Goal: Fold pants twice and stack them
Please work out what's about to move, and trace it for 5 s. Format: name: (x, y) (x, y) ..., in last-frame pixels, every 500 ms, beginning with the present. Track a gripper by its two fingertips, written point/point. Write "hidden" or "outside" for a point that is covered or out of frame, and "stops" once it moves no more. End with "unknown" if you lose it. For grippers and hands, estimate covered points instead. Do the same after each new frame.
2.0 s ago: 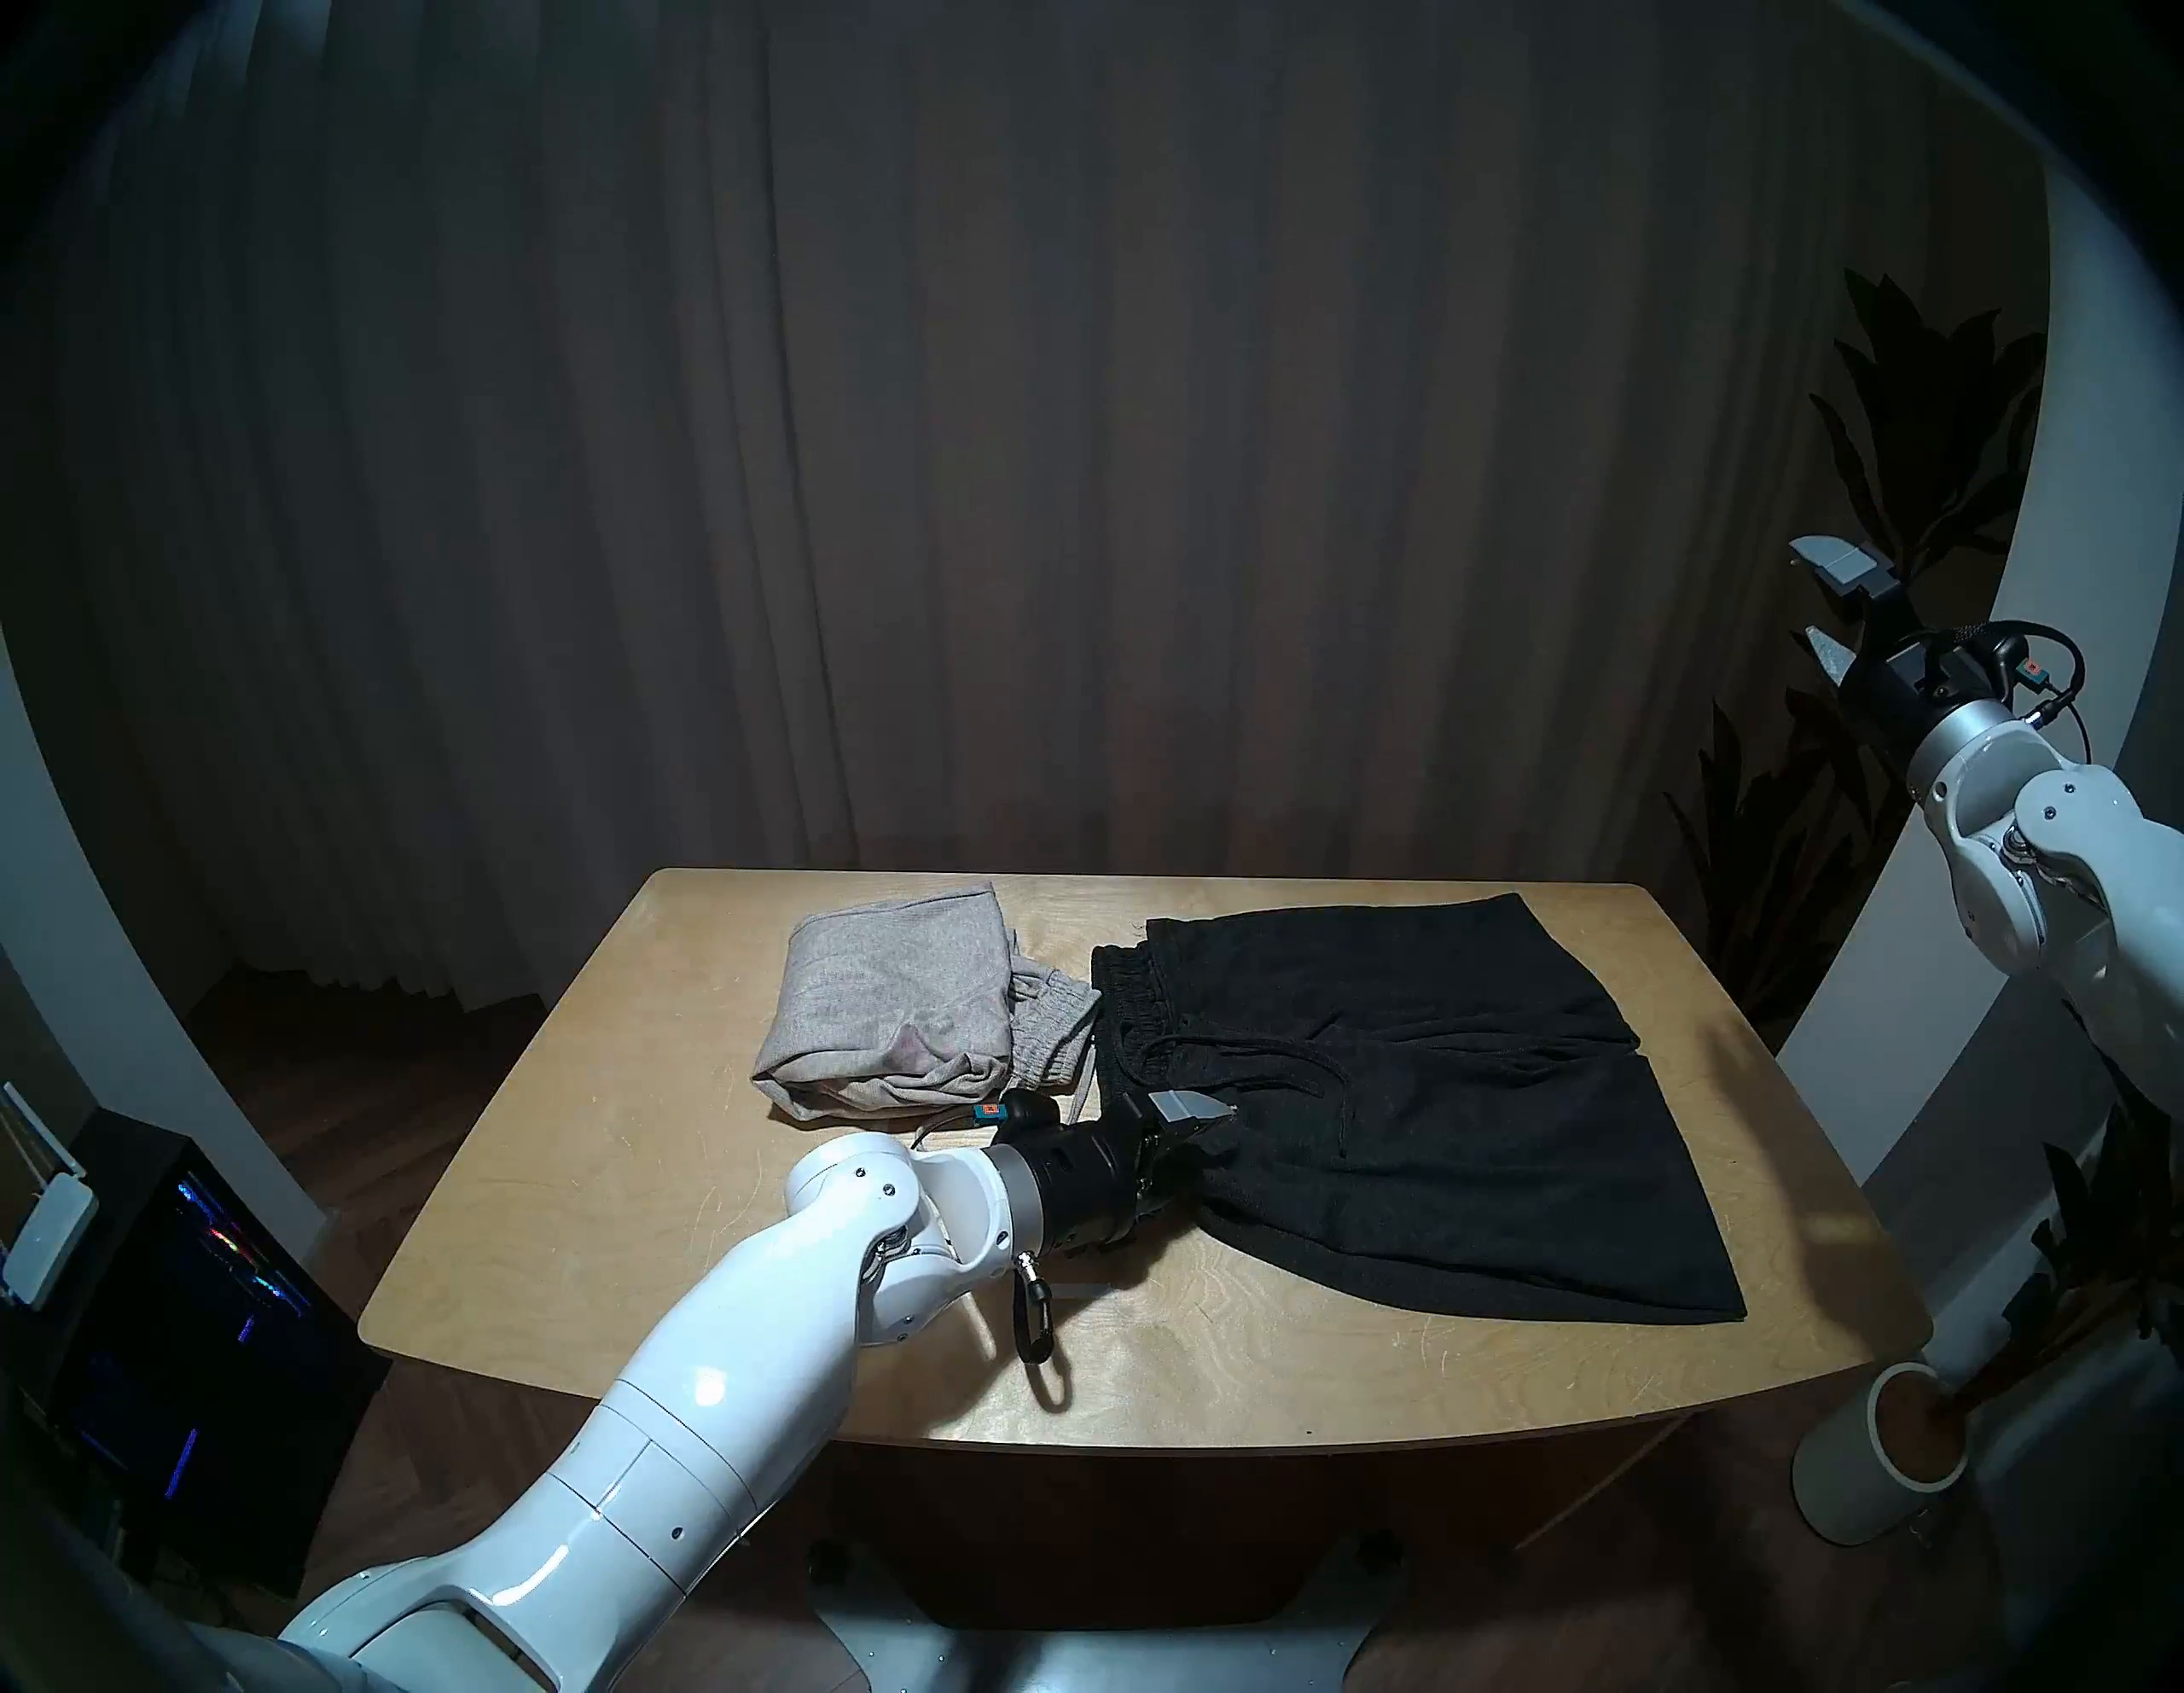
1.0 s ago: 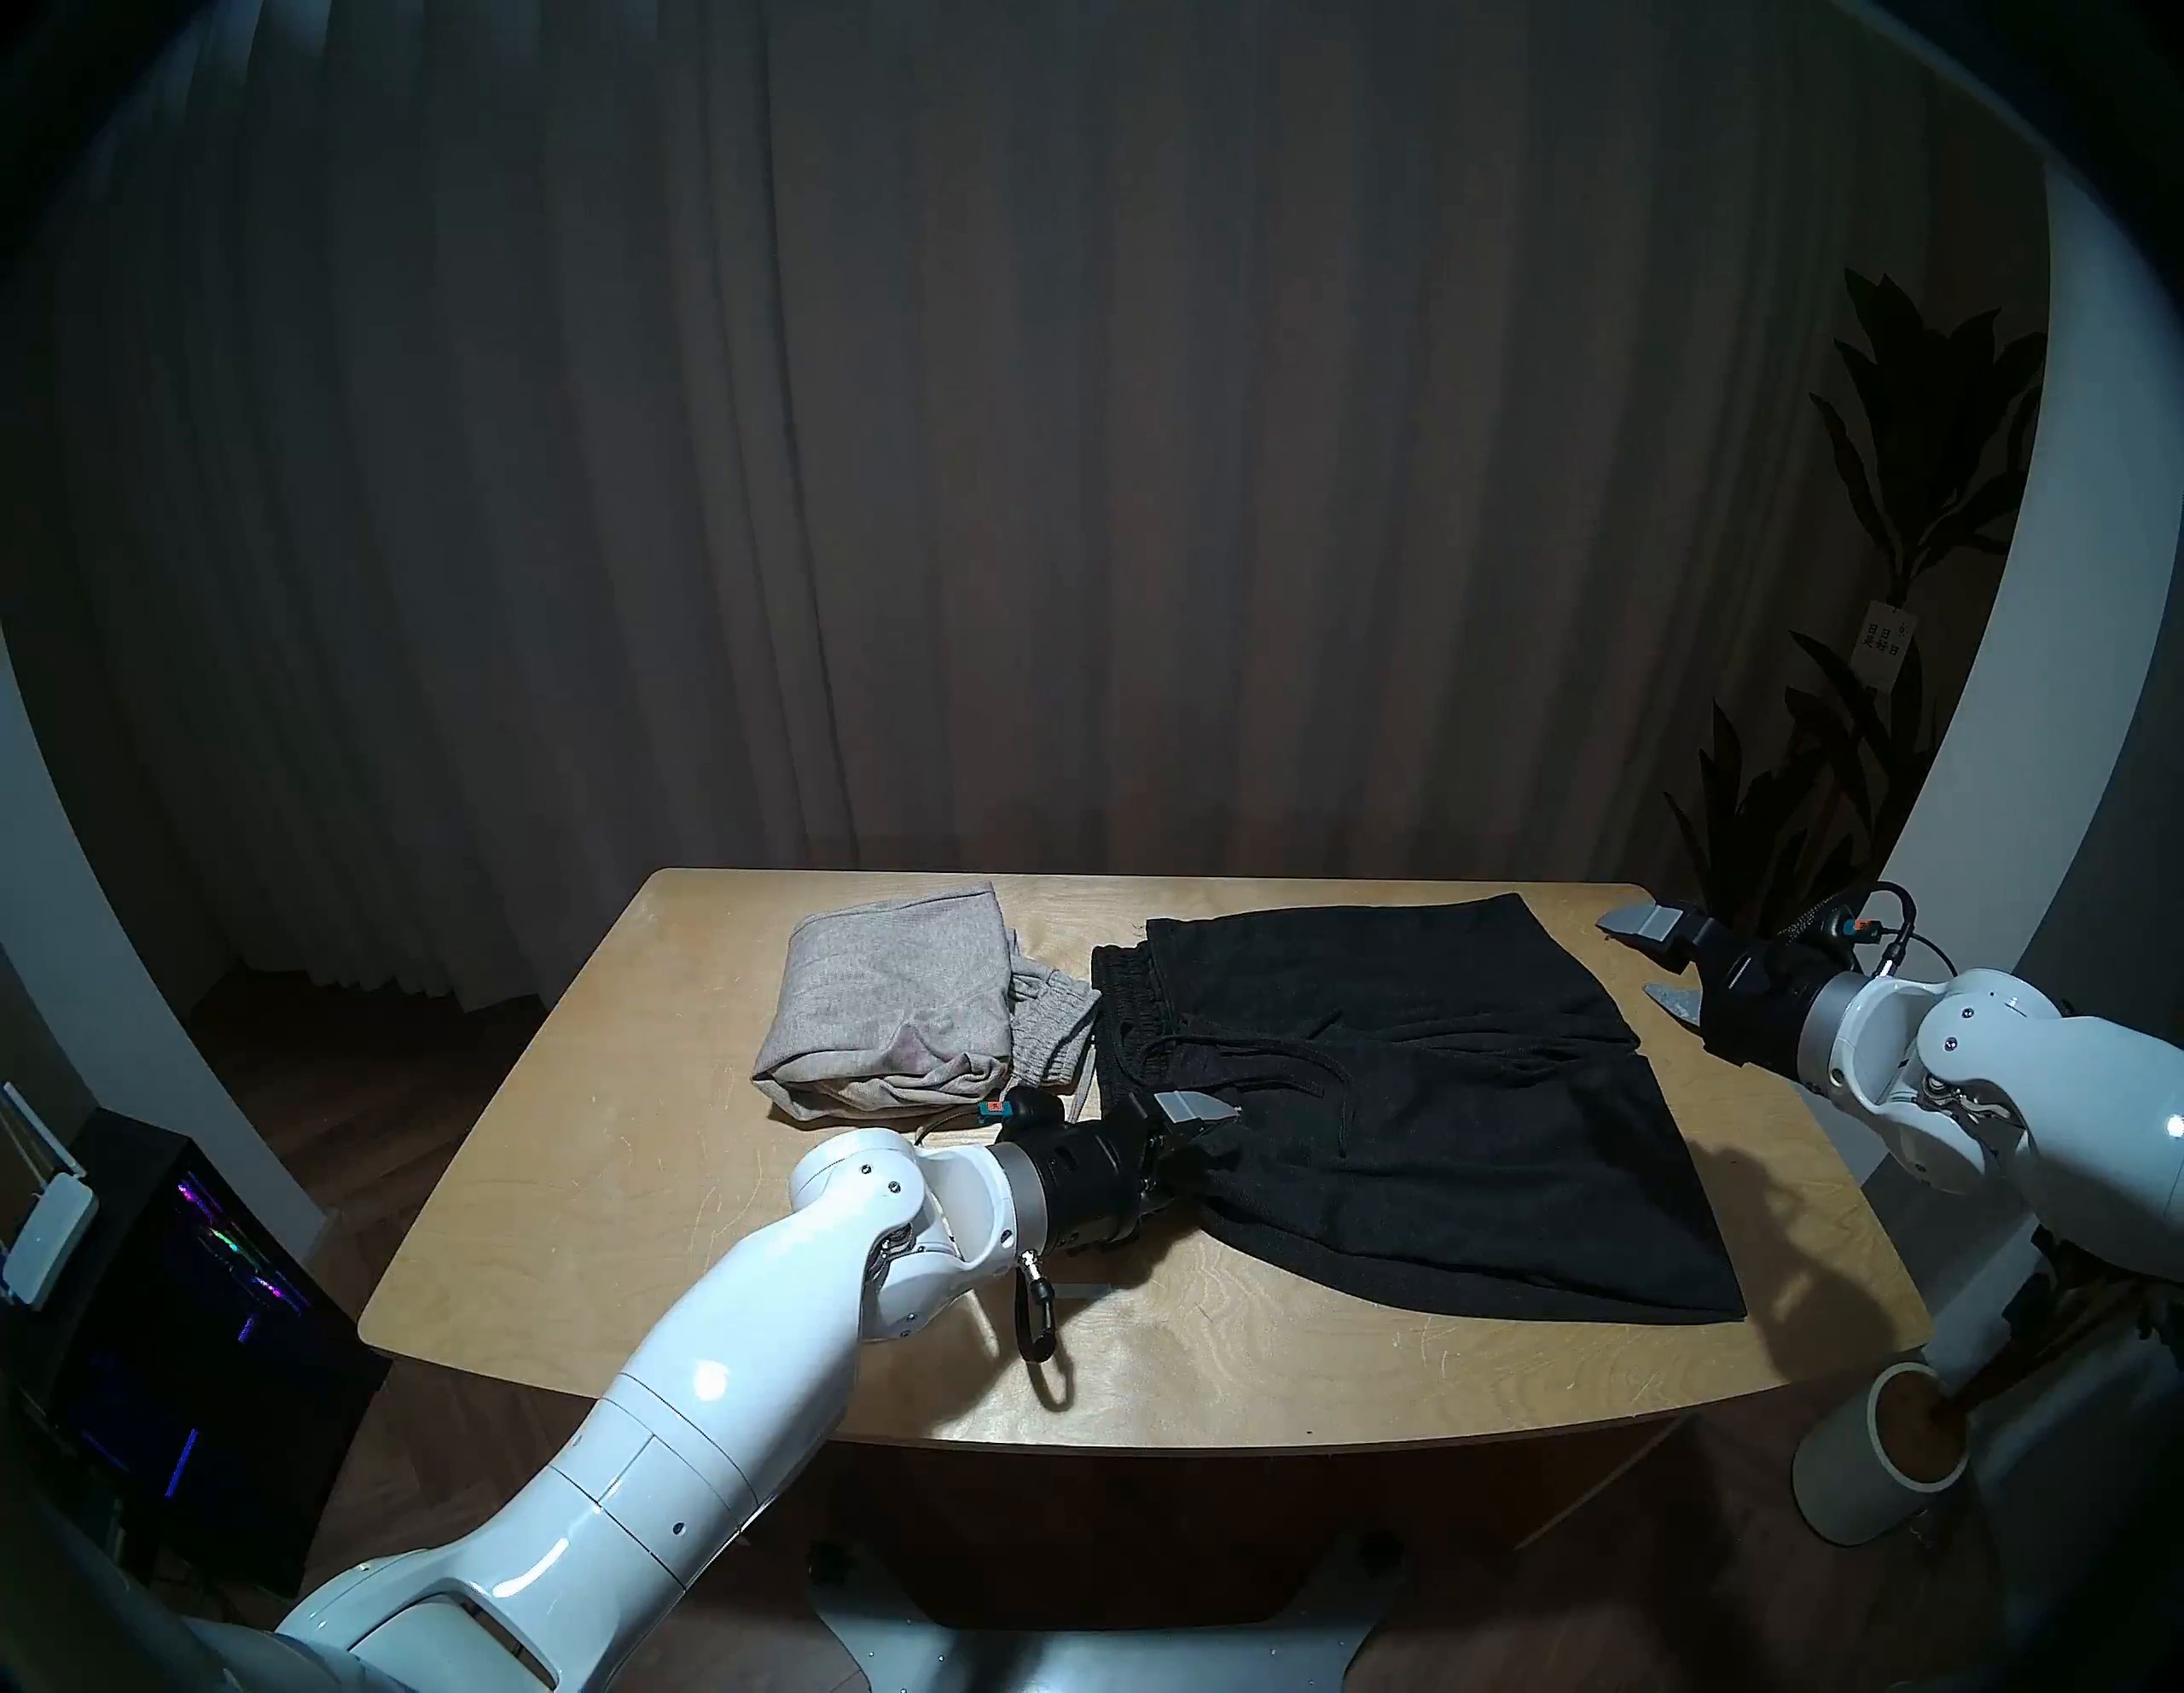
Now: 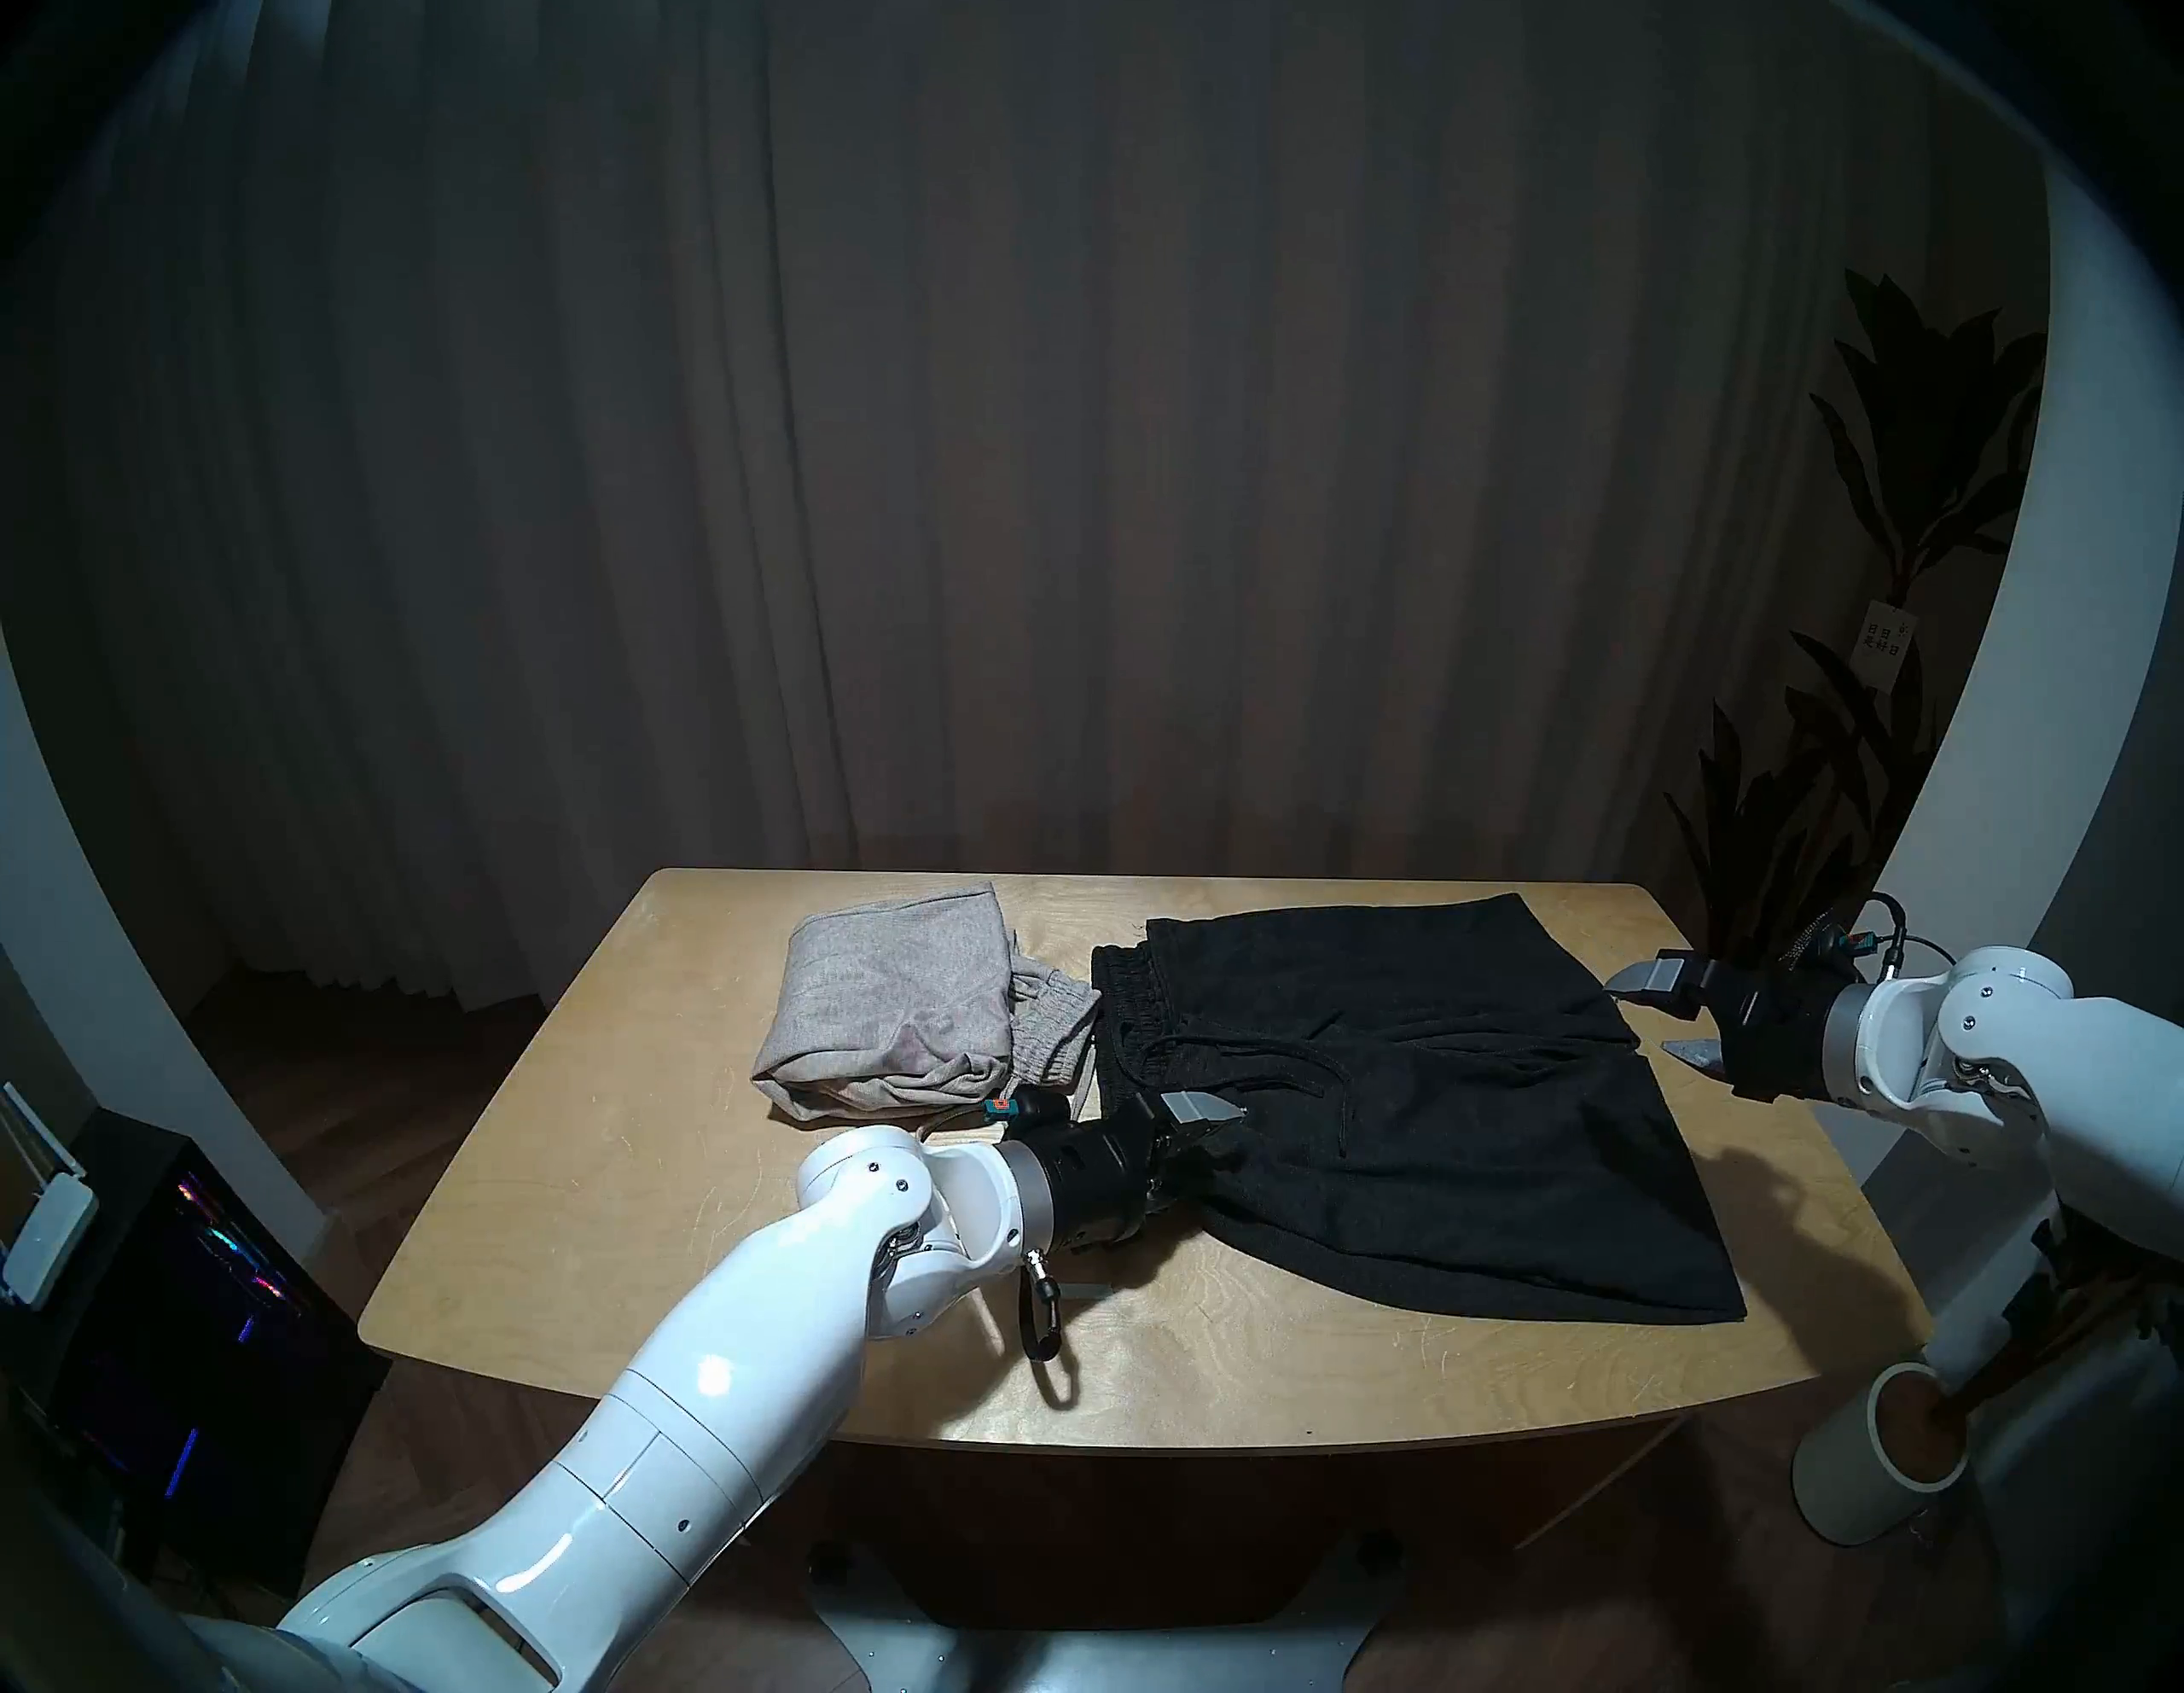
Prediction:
robot's right gripper: (1657, 1042)/(1602, 988) (1675, 1071)/(1616, 1019) (1709, 1112)/(1647, 1062) (1761, 1152)/(1697, 1103) (1818, 1218)/(1752, 1171) (1869, 1289)/(1807, 1242) (1885, 1226)/(1829, 1169) (1902, 1176)/(1853, 1113) (1900, 1164)/(1854, 1098) (1844, 1214)/(1797, 1149) (1787, 1307)/(1740, 1243)

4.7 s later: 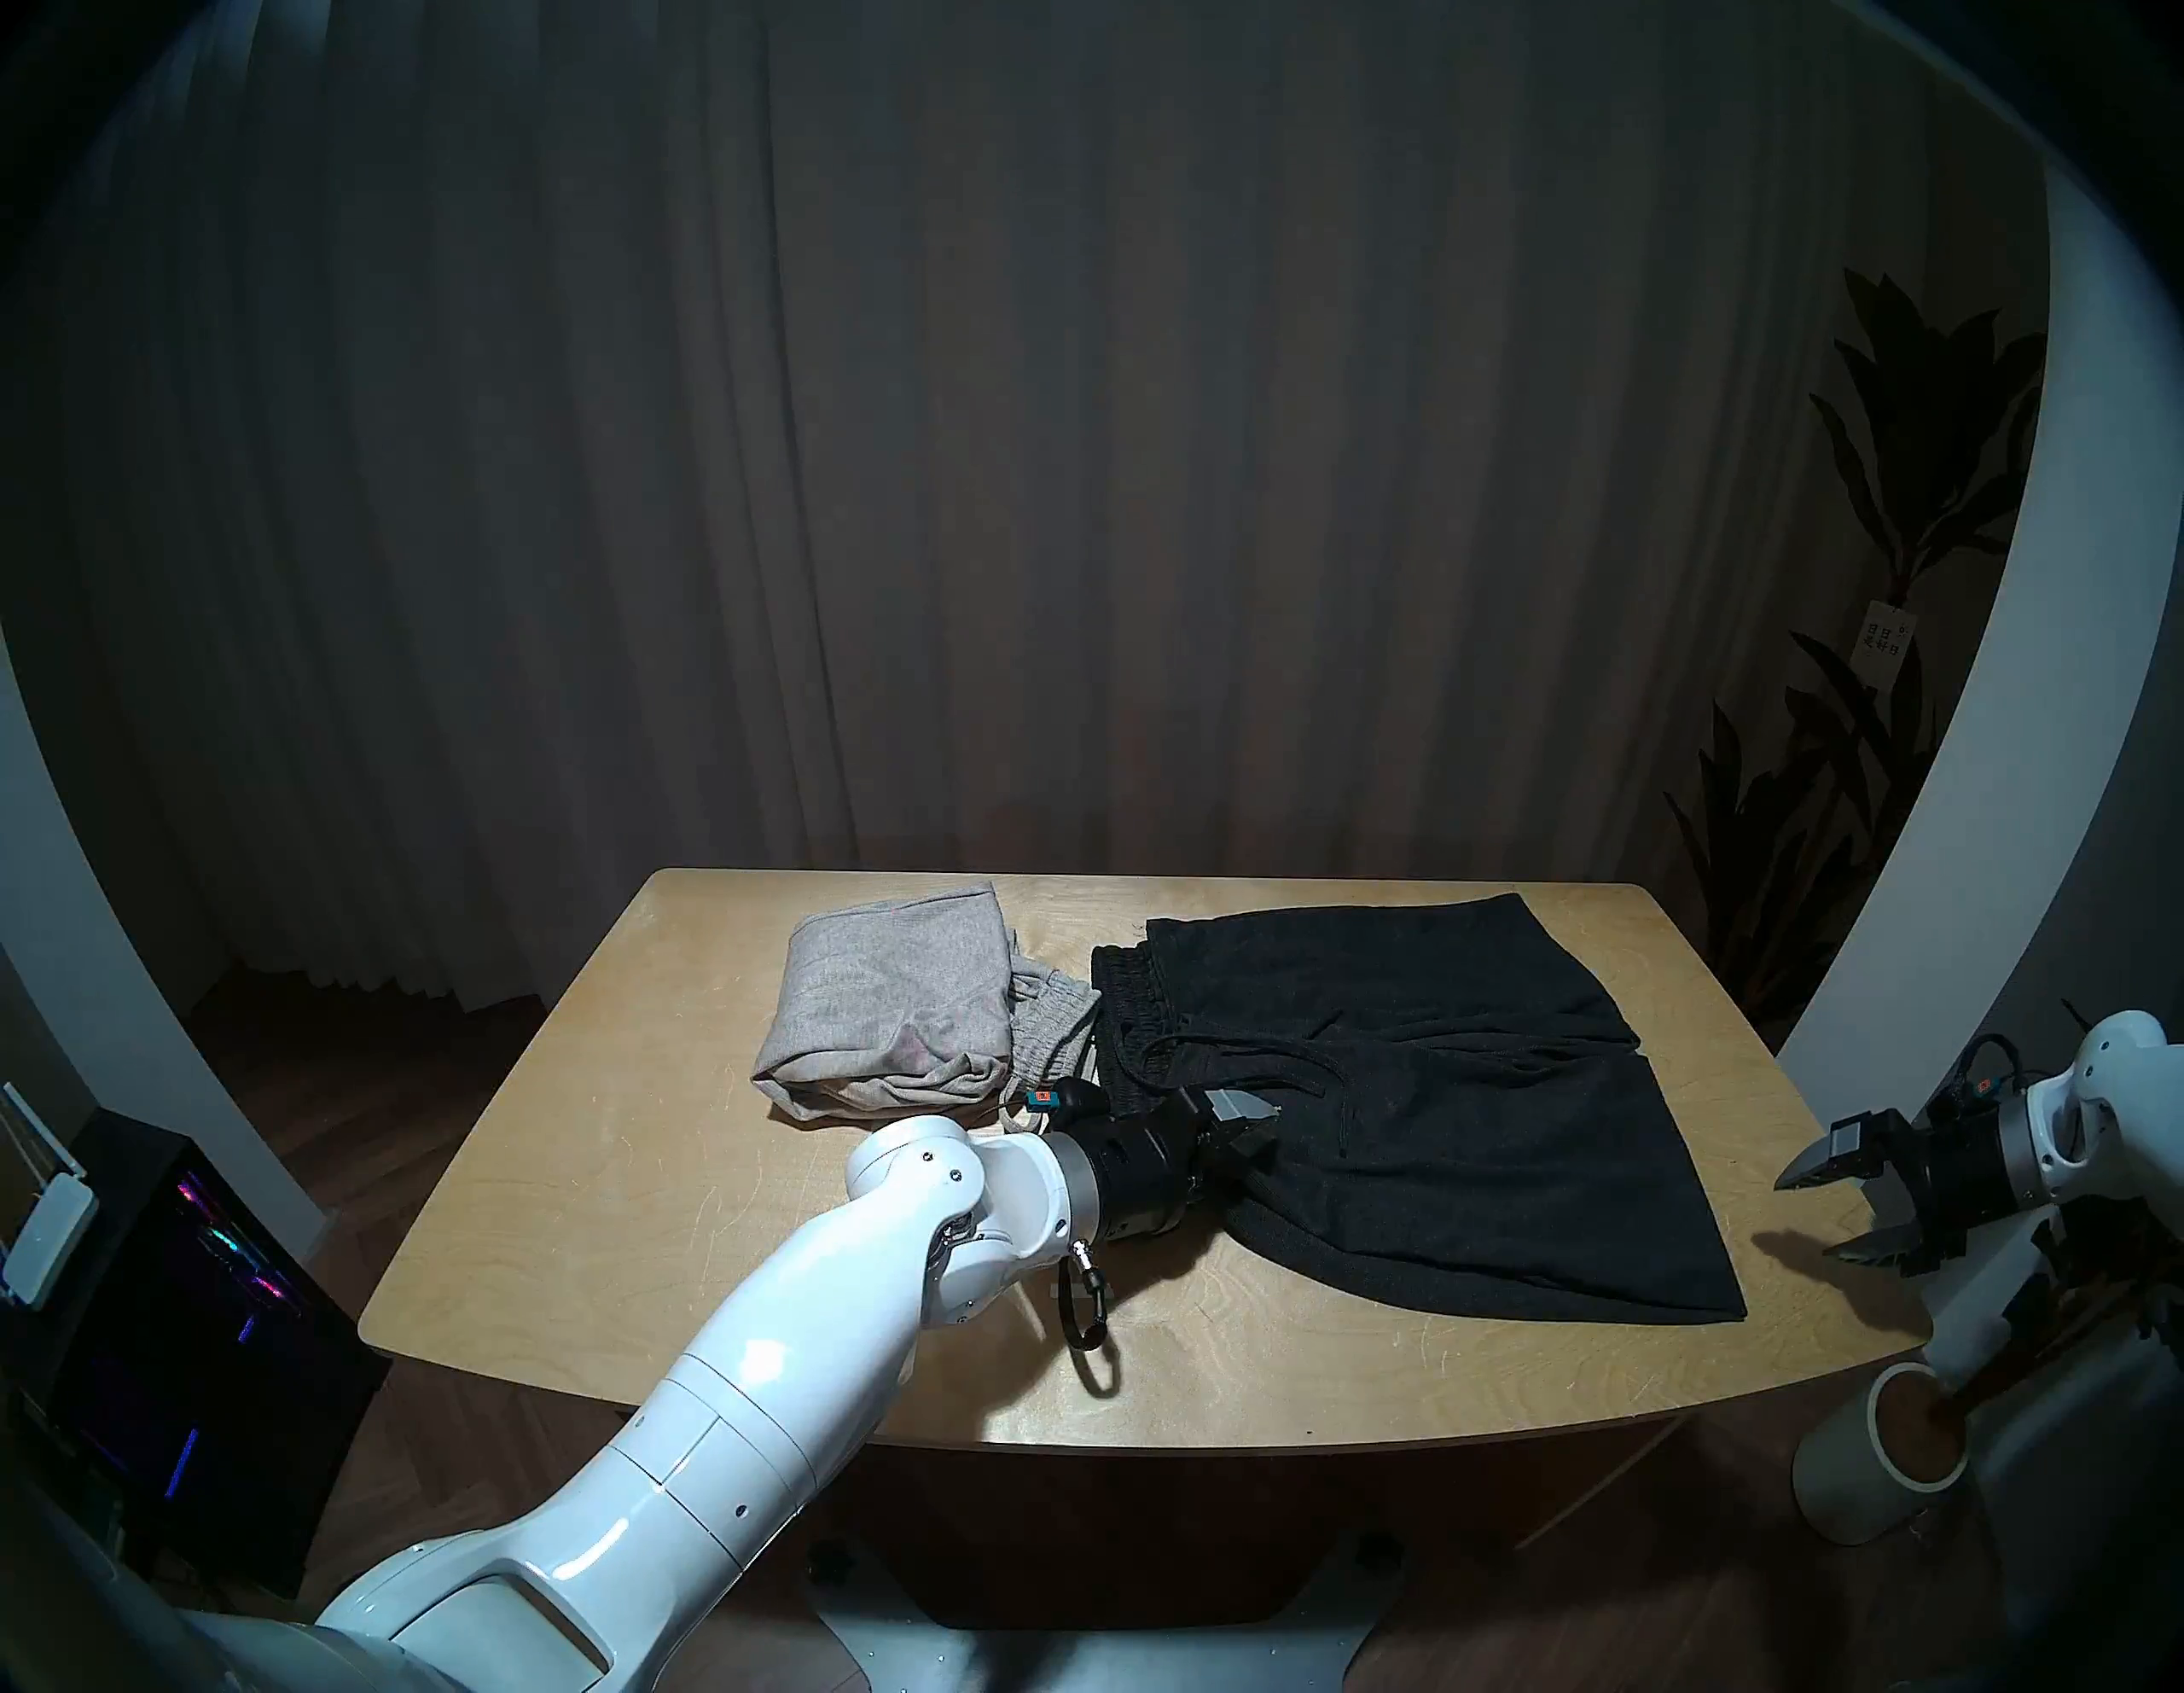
robot's right gripper: (1821, 1259)/(1773, 1195) (1771, 1324)/(1724, 1259) (1760, 1321)/(1717, 1254) (1754, 1301)/(1716, 1230) (1742, 1294)/(1708, 1221) (1737, 1305)/(1707, 1230) (1727, 1310)/(1701, 1233) (1724, 1324)/(1703, 1244) (1740, 1322)/(1722, 1240) (1745, 1310)/(1733, 1226) (1737, 1302)/(1729, 1217)

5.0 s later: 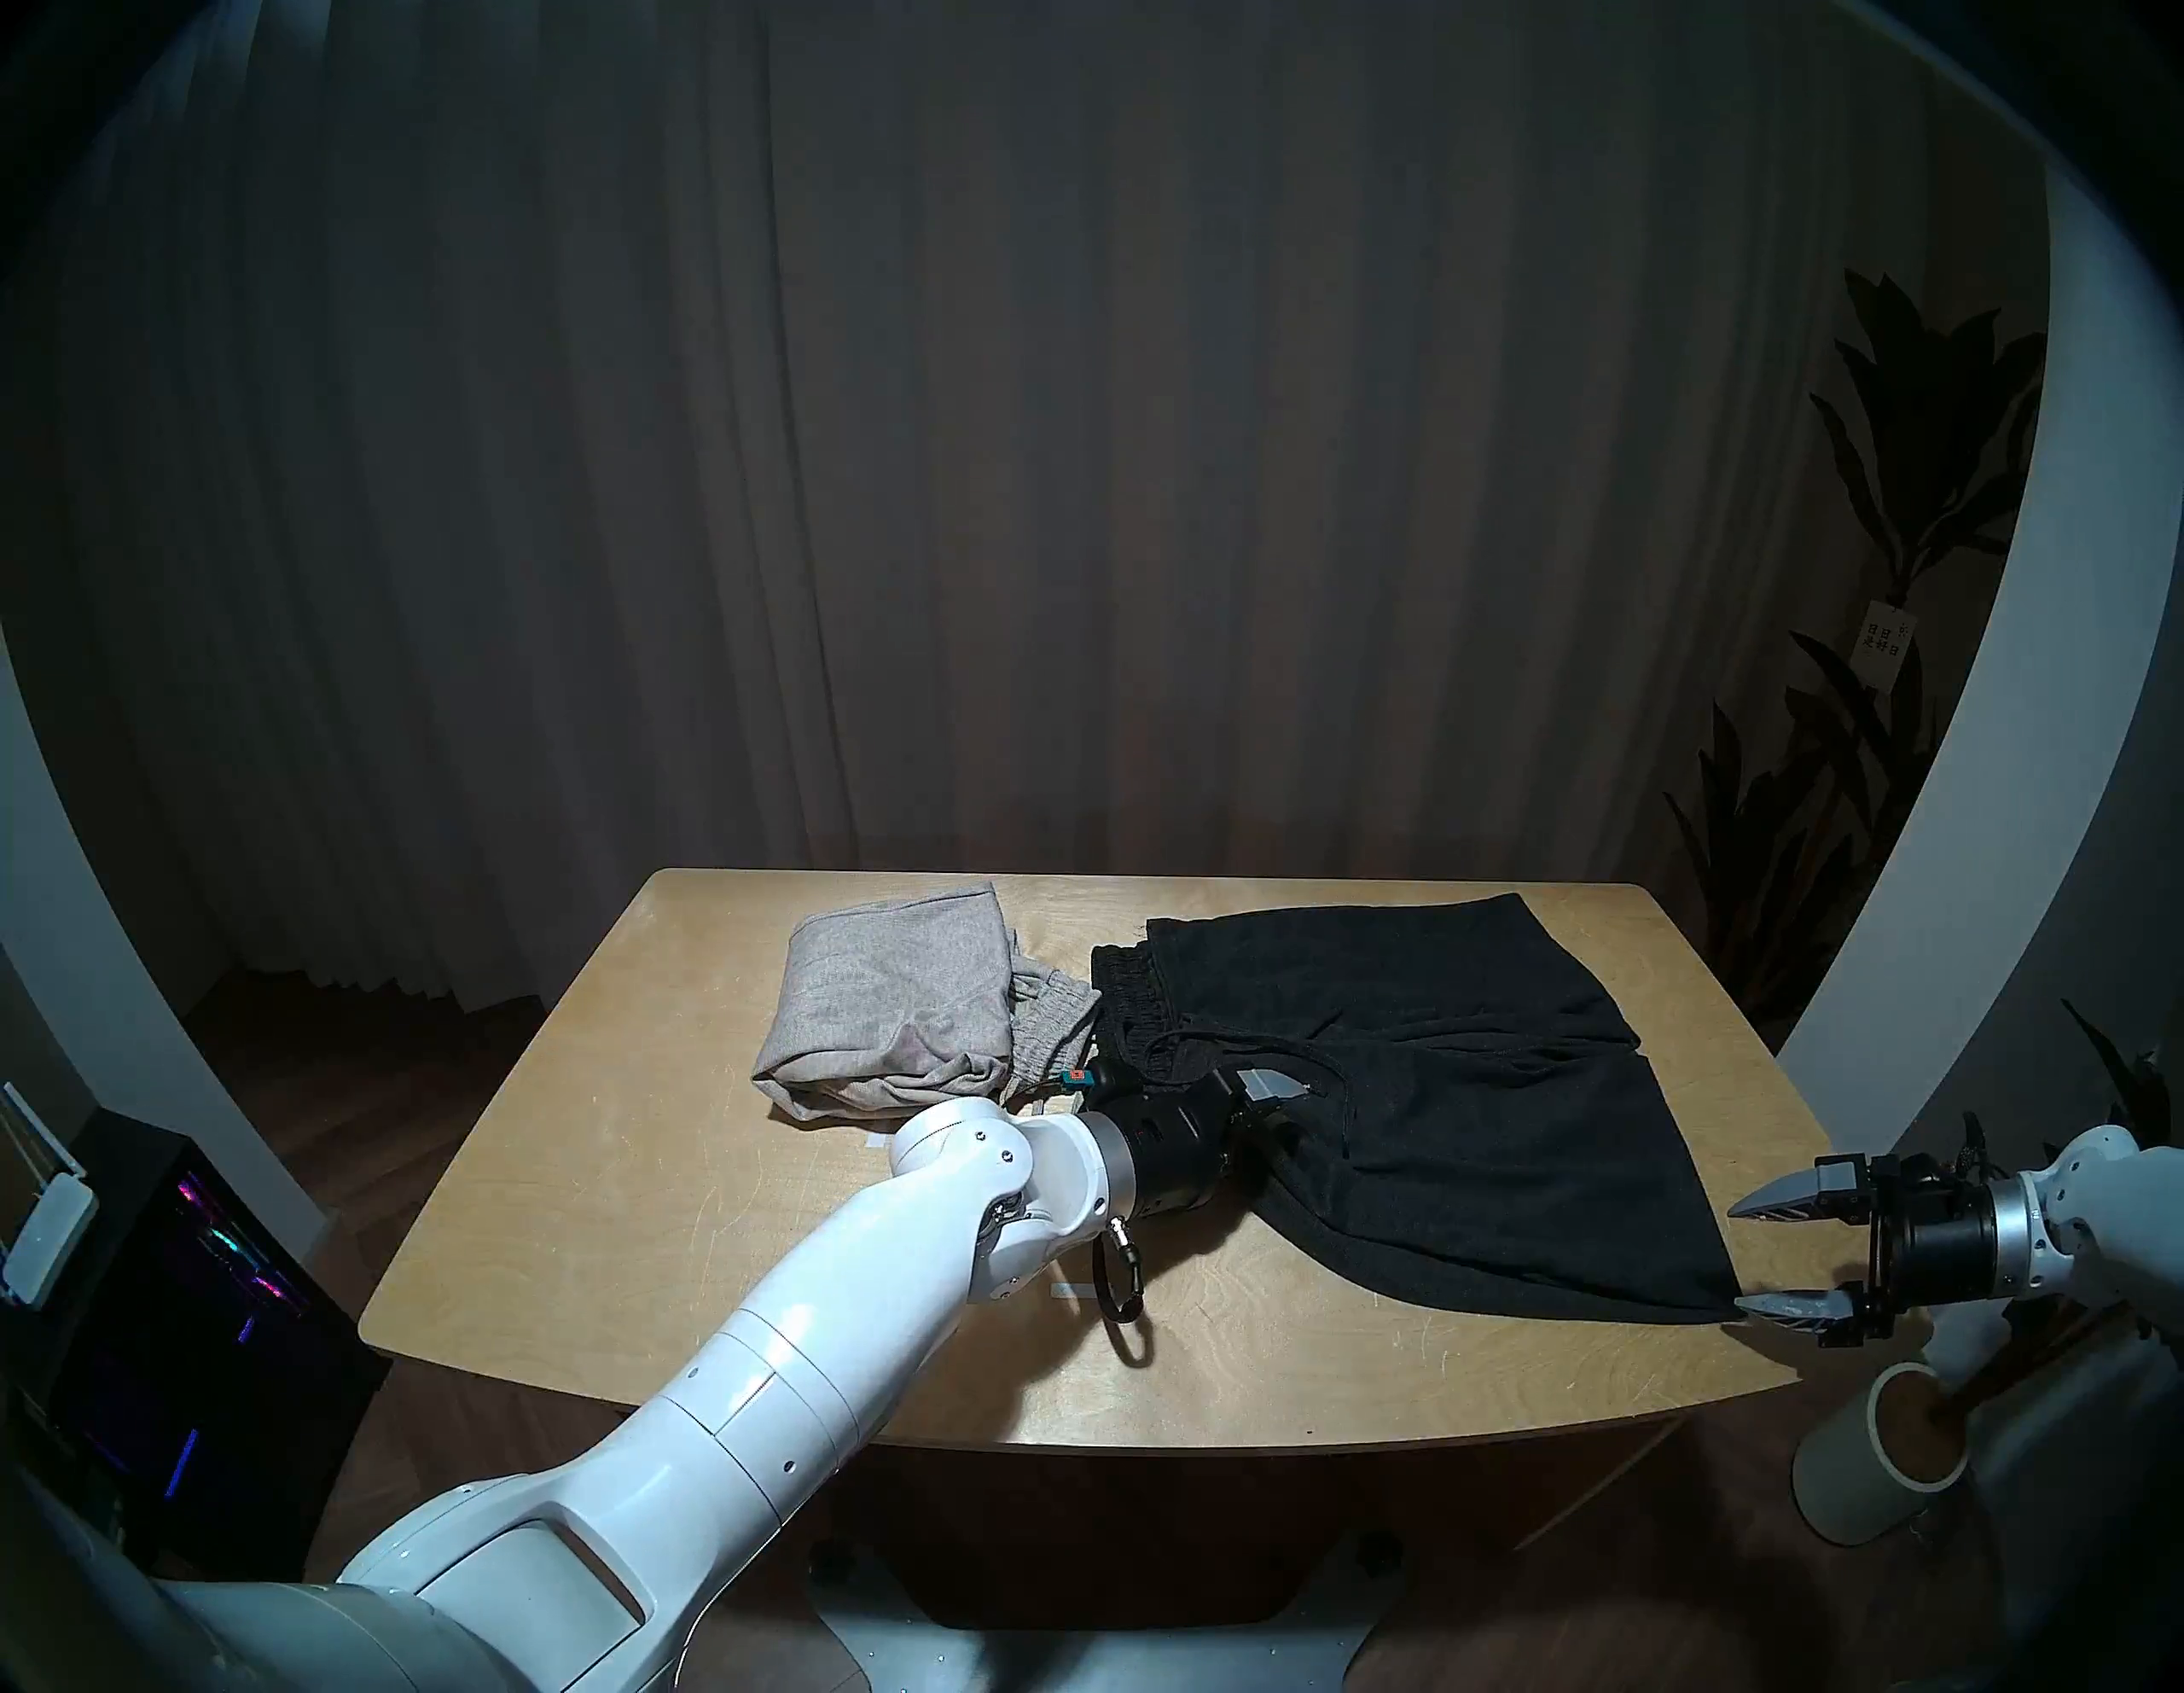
robot's right gripper: (1737, 1302)/(1729, 1217) (1772, 1327)/(1759, 1246) (1794, 1326)/(1780, 1248) (1807, 1305)/(1793, 1230) (1774, 1302)/(1758, 1230) (1775, 1314)/(1754, 1247) (1804, 1296)/(1779, 1234) (1785, 1303)/(1757, 1247) (1761, 1315)/(1732, 1263) (1759, 1324)/(1727, 1277) (1789, 1320)/(1754, 1275)

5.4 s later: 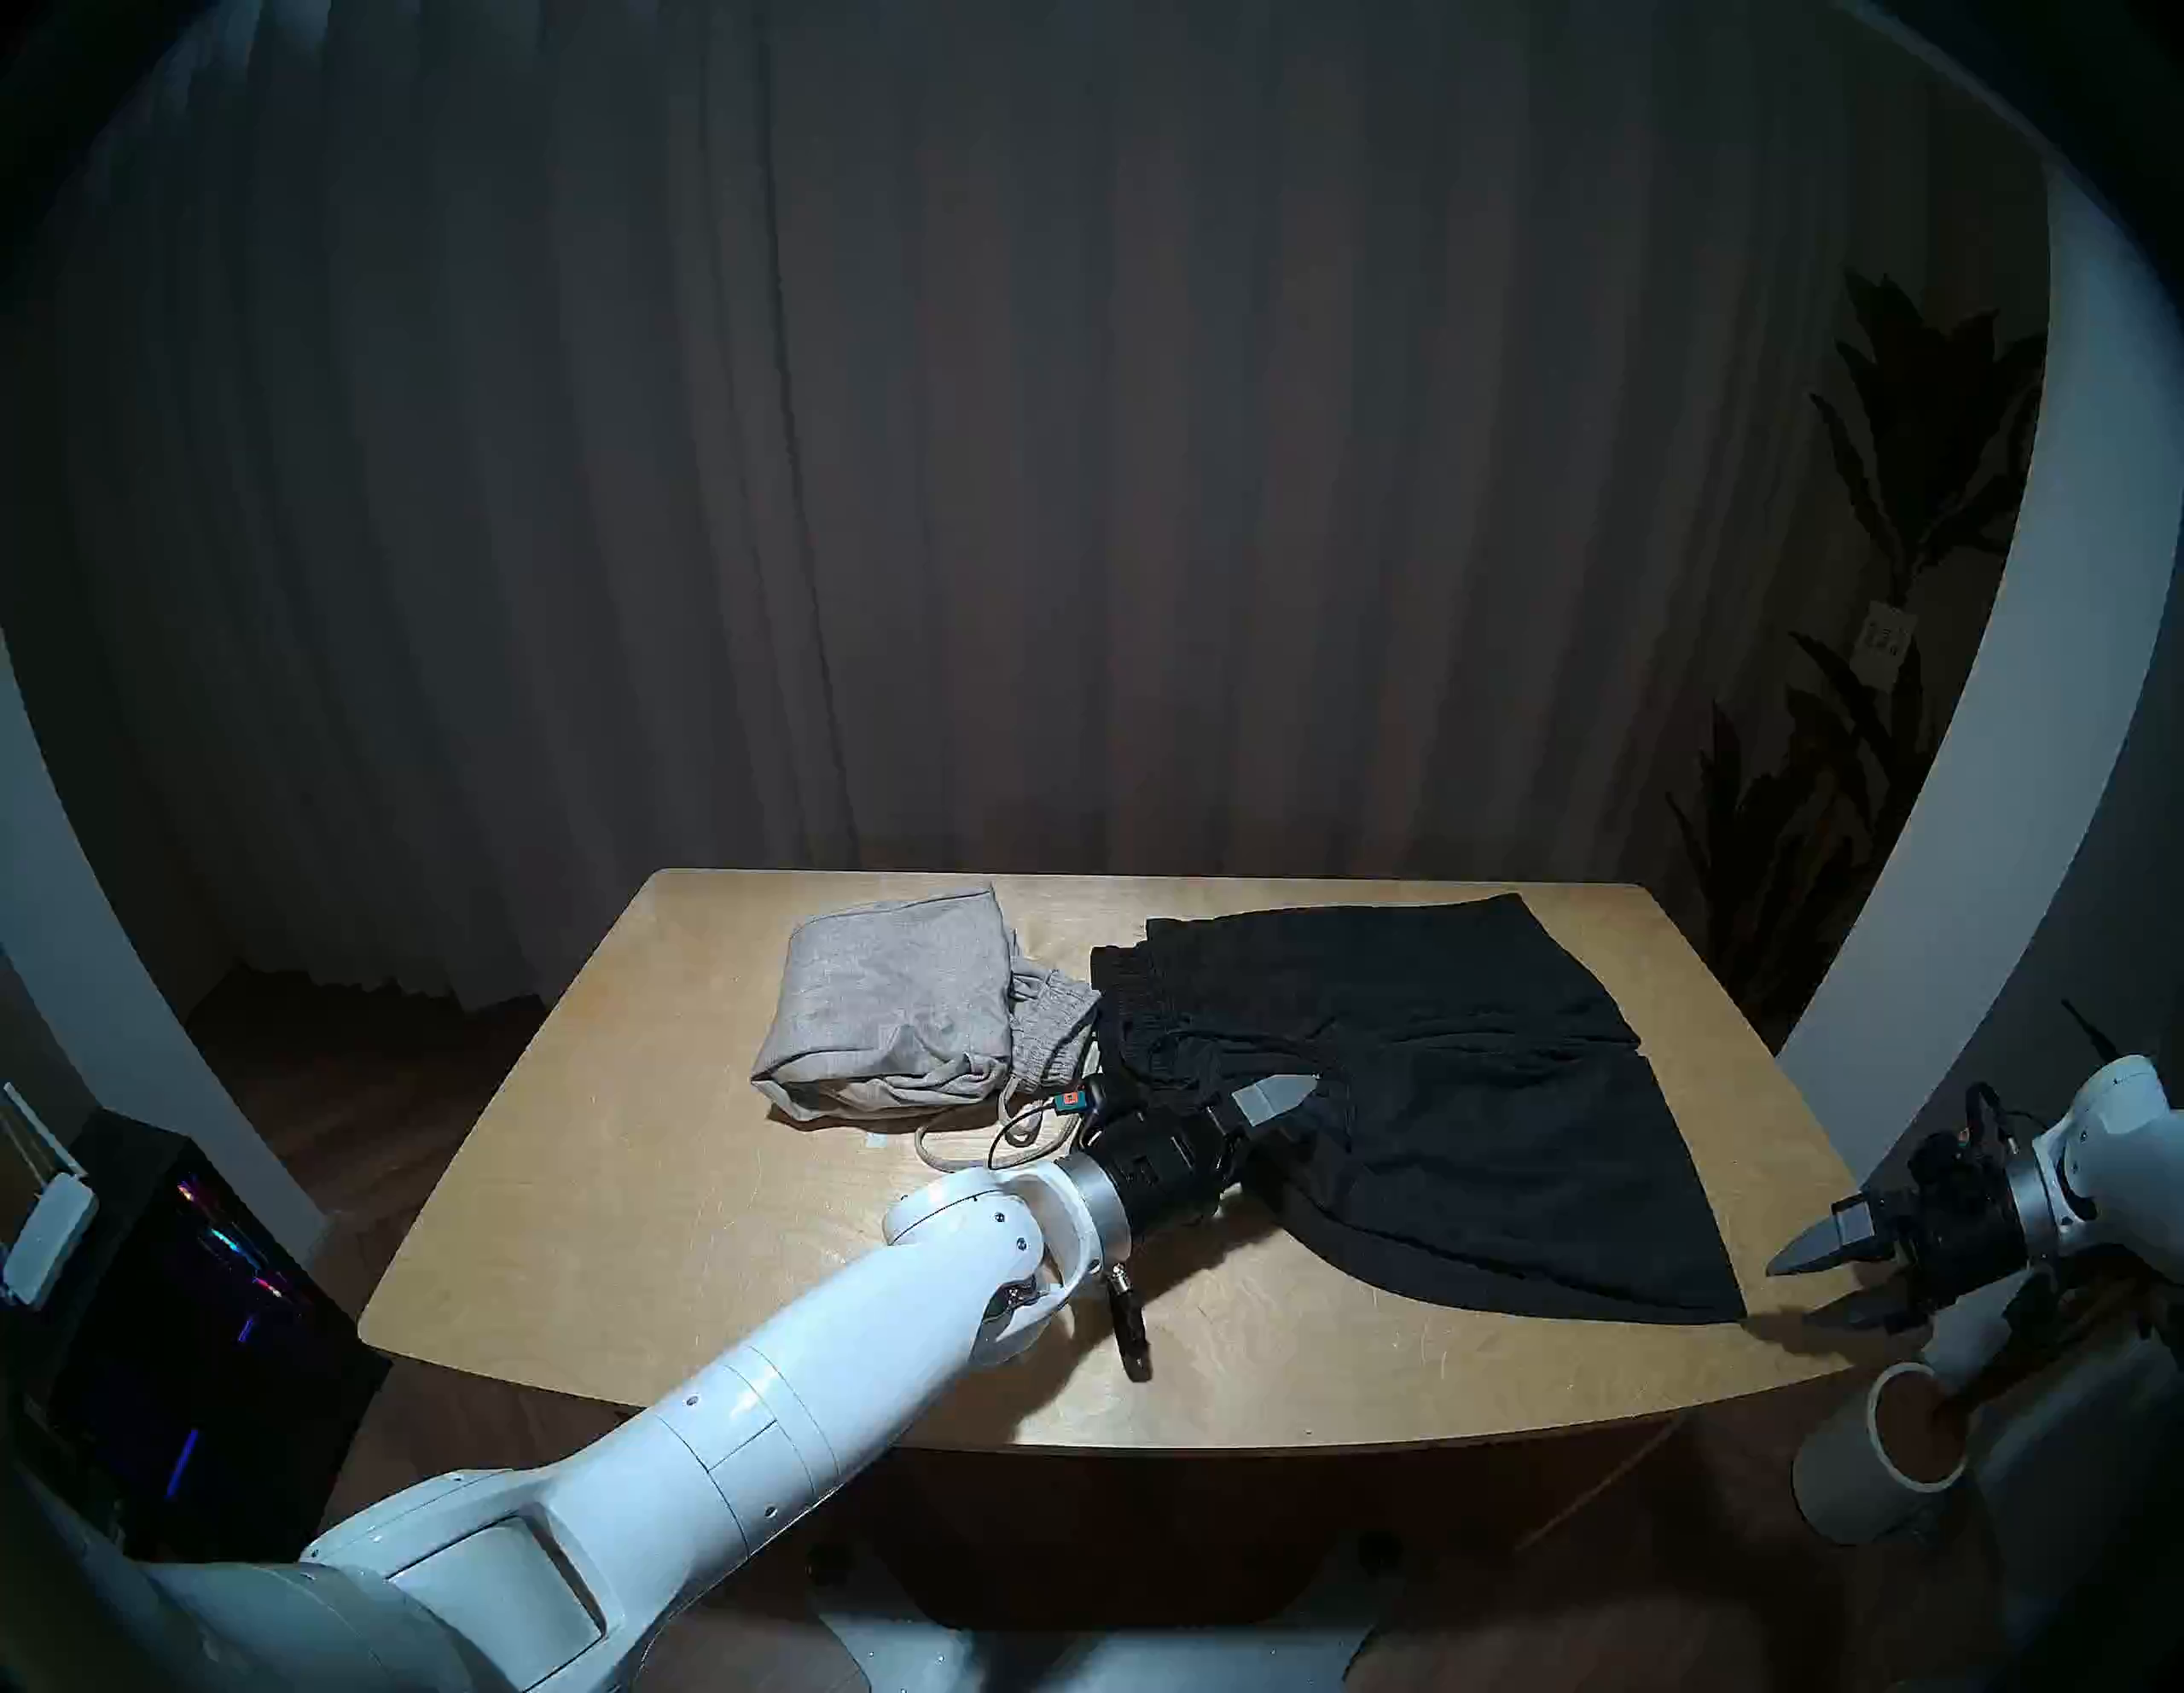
robot's right gripper: (1804, 1323)/(1769, 1277) (1783, 1317)/(1752, 1266) (1782, 1328)/(1755, 1272) (1761, 1292)/(1738, 1235) (1768, 1292)/(1746, 1232) (1771, 1315)/(1751, 1253) (1771, 1342)/(1752, 1279) (1757, 1338)/(1740, 1275) (1739, 1314)/(1723, 1250) (1716, 1292)/(1697, 1229) (1675, 1292)/(1657, 1239)

